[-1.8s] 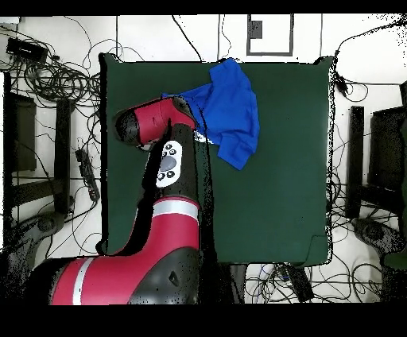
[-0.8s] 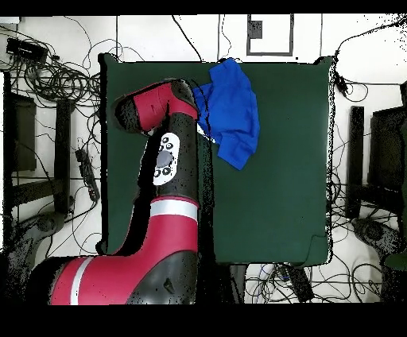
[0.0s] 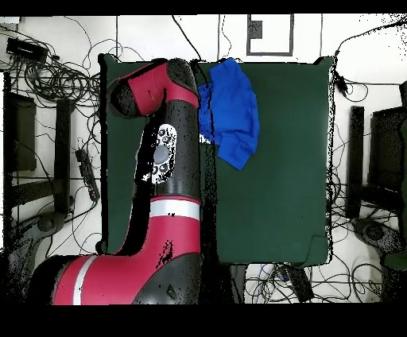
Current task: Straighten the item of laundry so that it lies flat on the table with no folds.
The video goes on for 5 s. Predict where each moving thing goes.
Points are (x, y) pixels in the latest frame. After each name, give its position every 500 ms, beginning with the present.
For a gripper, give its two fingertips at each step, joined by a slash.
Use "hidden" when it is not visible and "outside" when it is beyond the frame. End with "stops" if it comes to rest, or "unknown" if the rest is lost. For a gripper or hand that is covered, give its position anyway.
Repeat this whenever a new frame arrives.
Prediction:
blue T-shirt: (215, 114) (215, 114) (215, 114) (215, 114) (215, 114) (215, 114) (215, 114) (213, 120) (212, 124) stops
gripper: (184, 84)/(195, 89) (192, 94)/(202, 101) (194, 110)/(203, 117) (198, 121)/(207, 127) (209, 132)/(218, 138) (213, 131)/(221, 137) (217, 137)/(217, 137) (215, 145)/(215, 145) (204, 172)/(204, 172) (201, 178)/(201, 178) (203, 150)/(203, 150)

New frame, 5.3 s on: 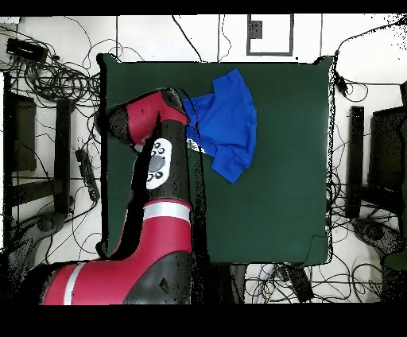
gripper: (179, 143)/(179, 143) (178, 127)/(178, 127) (167, 117)/(167, 117) (155, 119)/(155, 119) (155, 118)/(155, 118) (155, 116)/(155, 116) (157, 114)/(157, 114) (159, 114)/(159, 114) (161, 117)/(161, 117) (157, 114)/(157, 114) (157, 113)/(157, 113)

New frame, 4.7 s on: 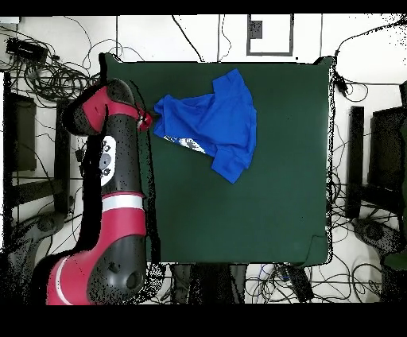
gripper: (157, 113)/(157, 113) (157, 113)/(157, 113) (157, 114)/(157, 114) (158, 115)/(158, 115) (158, 115)/(158, 115) (162, 115)/(162, 115) (163, 114)/(163, 114) (169, 113)/(169, 113) (177, 112)/(177, 112) stops

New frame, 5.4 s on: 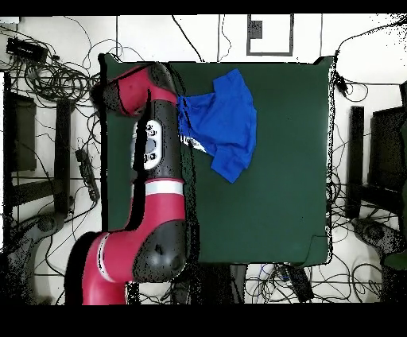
gripper: (177, 111)/(177, 111) (177, 110)/(177, 110) (173, 107)/(173, 107) (168, 102)/(168, 102) (171, 101)/(171, 101) (175, 101)/(175, 101) (176, 101)/(176, 101) (177, 101)/(177, 101) (182, 99)/(182, 99) (178, 98)/(178, 98) (185, 105)/(185, 105)

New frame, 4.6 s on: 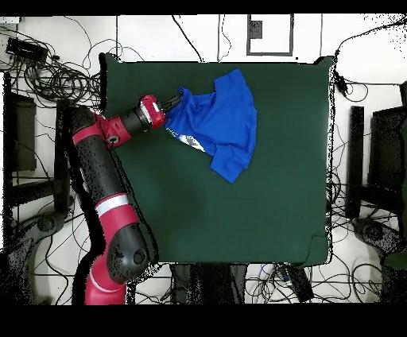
blue T-shirt: (217, 122) (217, 123) (217, 123) (214, 123) (207, 121) (198, 120) (198, 120) (200, 119) (203, 118) (207, 116) (210, 116)
gripper: (178, 98)/(178, 98) (187, 108)/(187, 108) (184, 109)/(184, 109) (173, 114)/(173, 114) (162, 118)/(162, 118) (147, 123)/(147, 123) (160, 117)/(160, 117) (161, 117)/(161, 117) (168, 108)/(168, 108) (171, 102)/(171, 102) (185, 85)/(185, 85)

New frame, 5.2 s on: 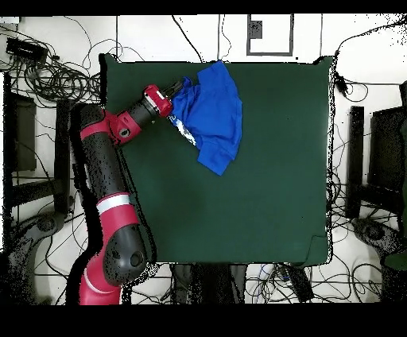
gripper: (178, 82)/(178, 82) (175, 81)/(175, 81) (187, 96)/(187, 96) (187, 96)/(187, 96) (187, 96)/(187, 96) (184, 91)/(189, 102) (184, 91)/(189, 102) (177, 86)/(183, 97) (169, 82)/(176, 92) (174, 100)/(179, 111) (181, 102)/(185, 113)

